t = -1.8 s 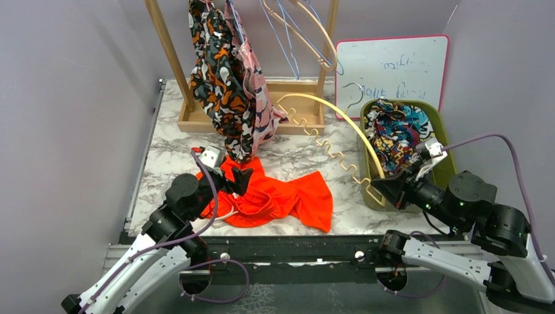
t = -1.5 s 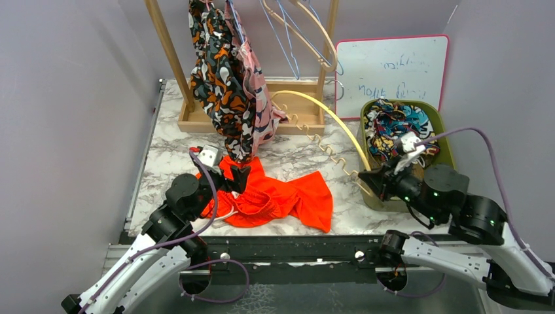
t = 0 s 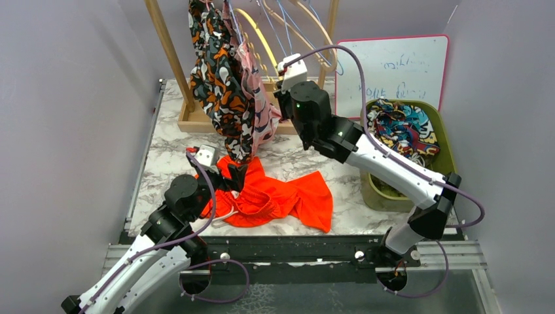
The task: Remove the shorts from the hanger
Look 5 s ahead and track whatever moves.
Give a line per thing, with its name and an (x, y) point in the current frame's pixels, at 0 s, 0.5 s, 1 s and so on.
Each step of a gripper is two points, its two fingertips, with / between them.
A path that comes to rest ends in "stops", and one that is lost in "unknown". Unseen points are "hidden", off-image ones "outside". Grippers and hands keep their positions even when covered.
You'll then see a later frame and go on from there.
yellow hanger: (258, 48) (261, 33) (263, 26) (263, 22) (263, 19) (265, 19) (270, 23) stops
robot's left gripper: (220, 156)/(246, 164) (220, 157)/(246, 165) (220, 157)/(246, 165) (220, 157)/(246, 165) (220, 157)/(246, 165) (220, 157)/(246, 165) (220, 158)/(246, 166) (209, 159)/(237, 162) (192, 163)/(220, 158) (181, 165)/(209, 157) (182, 165)/(210, 157)
robot's right gripper: (283, 90)/(285, 89) (287, 70)/(288, 70) (283, 66)/(285, 65) (284, 54)/(285, 53) (283, 54)/(284, 53) (278, 60)/(285, 58) (293, 94)/(309, 87) (289, 171)/(300, 158) (249, 200)/(259, 180) (235, 197)/(248, 180) (233, 213)/(246, 196)

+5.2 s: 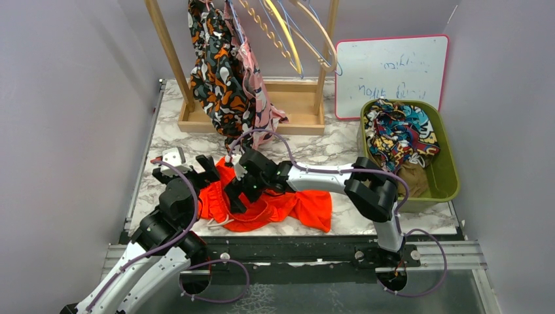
orange shorts: (263, 198) (261, 198) (261, 196) (268, 194) (273, 186) (278, 196) (290, 192) (307, 180) (344, 160) (382, 147) (420, 133)
robot's right gripper: (231, 212)/(244, 196) (225, 215)/(239, 199) (238, 206)/(256, 189) (268, 190)/(269, 189) (281, 172)/(281, 171) (286, 203)/(307, 193) (280, 201)/(293, 195) (303, 186)/(306, 185) (341, 149)/(345, 149) (386, 110)/(392, 110) (427, 110)/(433, 112)

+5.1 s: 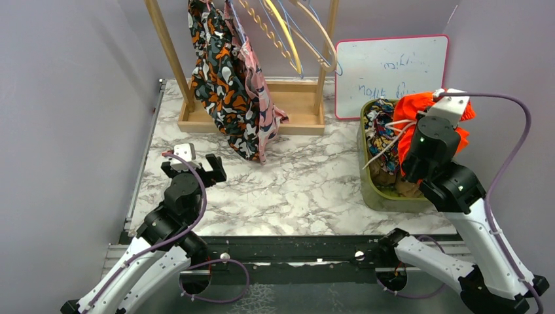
orange shorts: (428, 130) (420, 143) (413, 156) (409, 165) (411, 167) stops
robot's right gripper: (436, 120)/(441, 122) (415, 143)/(419, 144) (419, 153)/(423, 155) (414, 137)/(435, 152) (378, 141)/(395, 152) (371, 149)/(381, 162) (385, 139)/(385, 140) (408, 136)/(410, 138) (388, 123)/(408, 136) (364, 118)/(384, 128) (345, 126)/(359, 129)

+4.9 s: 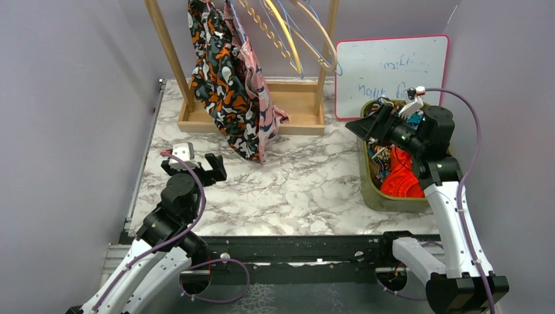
robot's right gripper: (348, 124)/(362, 128) (324, 137)/(337, 136) (293, 154)/(307, 150) (272, 158)/(292, 155) (278, 161)/(293, 152) (260, 134)/(282, 120) (244, 87)/(265, 77) (234, 67)/(249, 61) (241, 61)/(241, 61) (243, 59)/(244, 59) (234, 51)/(250, 44)

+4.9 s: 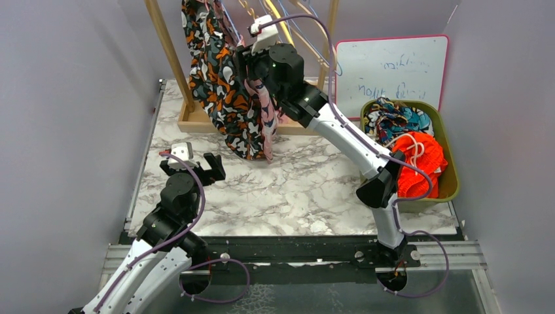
pink patterned shorts: (258, 86) (258, 85) (258, 83) (258, 81) (261, 76) (266, 75) (276, 84) (292, 117) (315, 150) (306, 172) (288, 181)
light blue wire hanger: (229, 19) (228, 18) (227, 16) (228, 15) (238, 15) (250, 20) (263, 38) (285, 79) (304, 119) (288, 162) (266, 183)
robot's left gripper: (190, 159)/(219, 155) (191, 159)/(220, 155) (192, 159)/(220, 155) (192, 159)/(220, 155) (191, 159)/(220, 155) (191, 159)/(219, 155) (191, 159)/(220, 155) (192, 159)/(220, 155) (193, 159)/(221, 156) (199, 157)/(227, 157) (238, 155)/(260, 167)
robot's right gripper: (234, 57)/(251, 49) (236, 62)/(245, 57) (242, 55)/(242, 55) (241, 47)/(241, 47) (249, 39)/(249, 39) (260, 42)/(260, 42) (276, 64)/(276, 64) (307, 106)/(307, 106) (353, 145)/(353, 145) (313, 188)/(313, 188) (298, 192)/(298, 192)

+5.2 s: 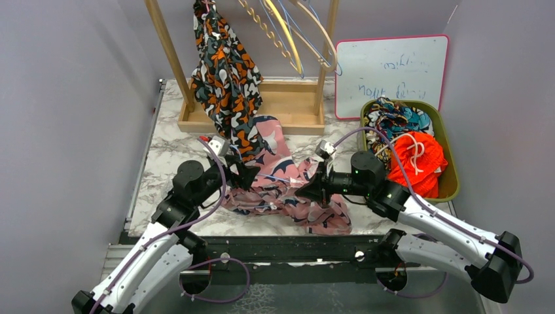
pink patterned shorts: (284, 184) (281, 187) (278, 190) (277, 191) (275, 192) (276, 192) (274, 195) (270, 197) (267, 199) stops
light blue wire hanger: (262, 185) (256, 184) (251, 184) (247, 184) (246, 184) (245, 181) (246, 180) (247, 180) (248, 180) (253, 179) (258, 177)
robot's left gripper: (241, 157)/(259, 166) (246, 159)/(248, 160) (240, 157)/(240, 157) (239, 159)/(240, 159) (239, 158)/(239, 158) (230, 158)/(231, 158) (215, 155)/(215, 155) (216, 156)/(217, 156) (221, 157)/(222, 157) (233, 157)/(234, 157) (225, 154)/(244, 160)
robot's right gripper: (296, 192)/(296, 192) (294, 192)/(294, 192) (287, 186)/(294, 172) (279, 185)/(280, 183) (276, 182)/(276, 182) (294, 168)/(294, 168) (307, 179)/(307, 179) (291, 181)/(292, 181) (295, 183)/(311, 169) (287, 191)/(291, 182) (301, 190)/(301, 190)

